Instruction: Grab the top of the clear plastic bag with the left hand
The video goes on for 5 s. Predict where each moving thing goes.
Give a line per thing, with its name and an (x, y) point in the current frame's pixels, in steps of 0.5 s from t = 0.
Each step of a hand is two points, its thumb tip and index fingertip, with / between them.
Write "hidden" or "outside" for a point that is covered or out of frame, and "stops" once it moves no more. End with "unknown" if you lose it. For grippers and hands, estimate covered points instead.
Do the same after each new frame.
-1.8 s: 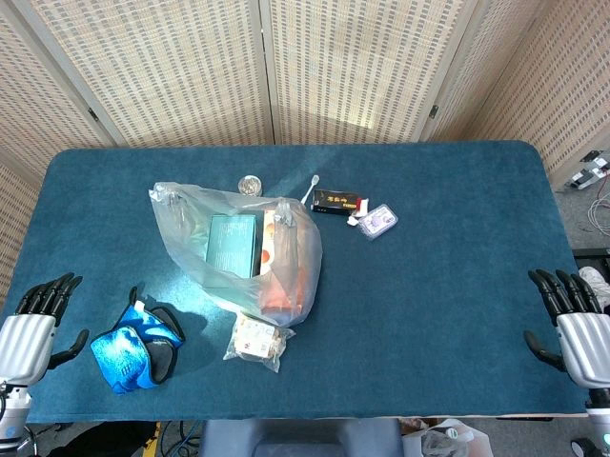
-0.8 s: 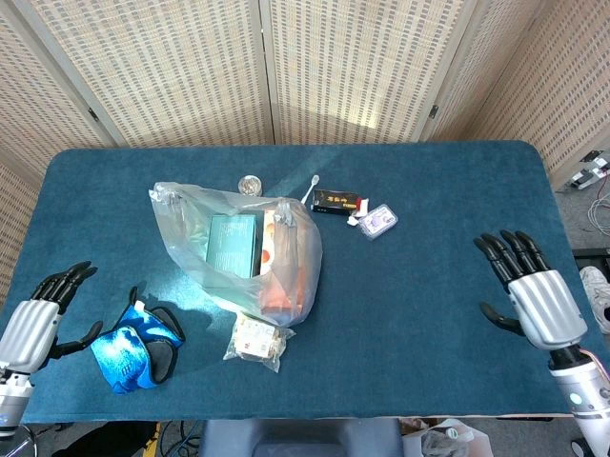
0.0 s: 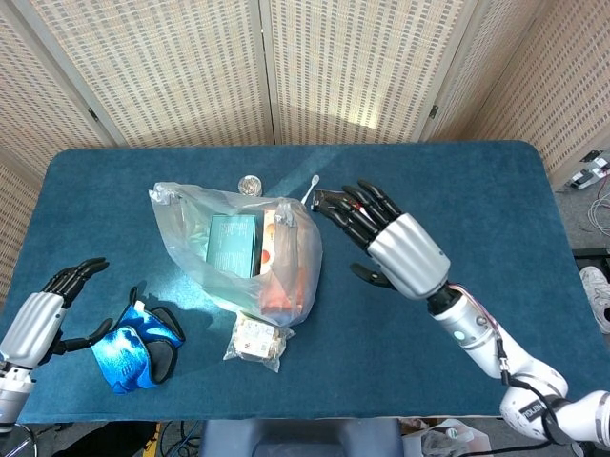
left hand: (112, 319)/(109, 264) (113, 314)/(112, 257) (124, 305)/(120, 255) (133, 300)/(134, 257) (146, 291)/(156, 253) (148, 264)/(167, 243) (124, 244)/(145, 233) (121, 240)/(153, 231) (143, 231)/(186, 222) (149, 213)/(201, 206) (143, 202)/(199, 197)
right hand: (352, 266)/(317, 208) (311, 236)/(274, 176) (285, 228)/(234, 164) (246, 214)/(203, 167) (239, 212)/(201, 174) (253, 215)/(217, 177) (260, 215)/(225, 178) (267, 212)/(233, 174) (272, 210)/(240, 171) (279, 208)/(248, 169) (281, 207)/(250, 168)

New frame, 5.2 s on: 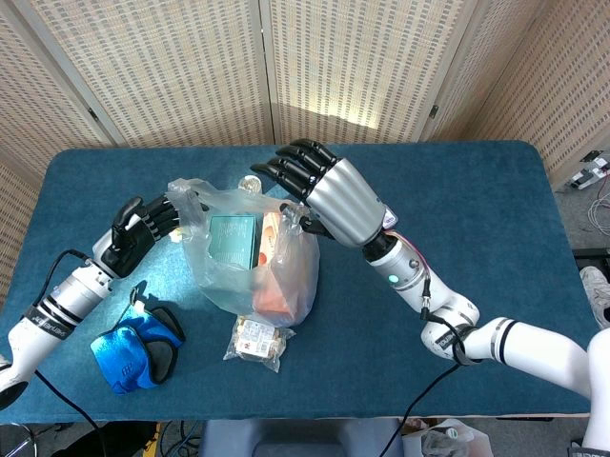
clear plastic bag with boxes: (248, 249) (249, 251) (255, 257) (257, 260) stops
left hand: (140, 199)/(197, 194) (158, 201)/(210, 189) (177, 204)/(232, 196) (189, 211)/(245, 210) (203, 206)/(259, 210) (211, 204)/(268, 208) (224, 205)/(276, 209) (233, 207)/(286, 209) (228, 205)/(283, 208) (232, 209)/(283, 212) (225, 209)/(279, 211)
right hand: (282, 207)/(251, 168) (283, 206)/(252, 167) (287, 201)/(255, 160) (285, 200)/(254, 159) (282, 200)/(251, 159) (279, 198)/(249, 155) (270, 196)/(239, 154) (259, 193)/(226, 150) (254, 194)/(220, 153) (242, 199)/(206, 159) (242, 195)/(207, 153)

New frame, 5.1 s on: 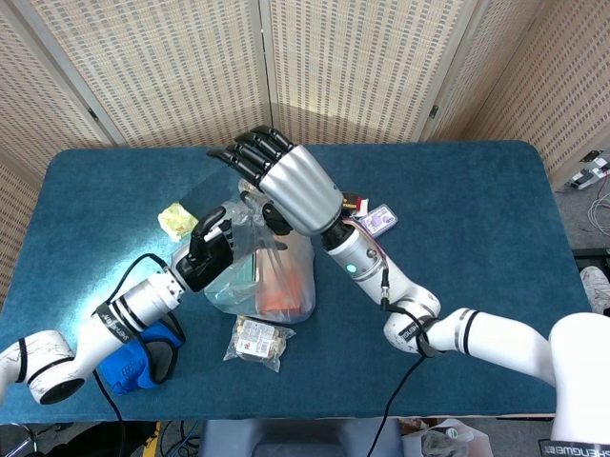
left hand: (224, 208)/(278, 210) (221, 207)/(275, 208) (221, 208)/(276, 209) (232, 211)/(285, 214) (237, 210)/(288, 213) (236, 207)/(288, 209) (231, 202)/(285, 204) (224, 200)/(280, 199) (230, 205)/(281, 193) (245, 213)/(279, 190) (246, 209)/(264, 191)
right hand: (242, 194)/(207, 152) (240, 194)/(205, 153) (238, 193)/(202, 151) (230, 195)/(193, 152) (225, 204)/(181, 156) (238, 216)/(180, 151) (254, 229)/(196, 155) (278, 228)/(232, 151) (318, 217)/(284, 133) (348, 212)/(323, 127) (377, 216)/(360, 131)

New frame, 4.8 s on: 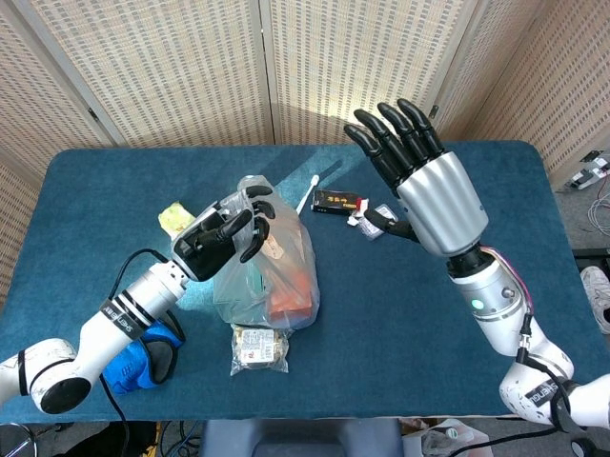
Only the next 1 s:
clear plastic bag with boxes: (266, 258) (250, 253) (242, 241)
left hand: (250, 213)/(272, 190) (241, 204)/(252, 192) (221, 181)/(234, 170)
right hand: (365, 213)/(345, 128) (395, 219)/(383, 135) (423, 245)/(417, 166)

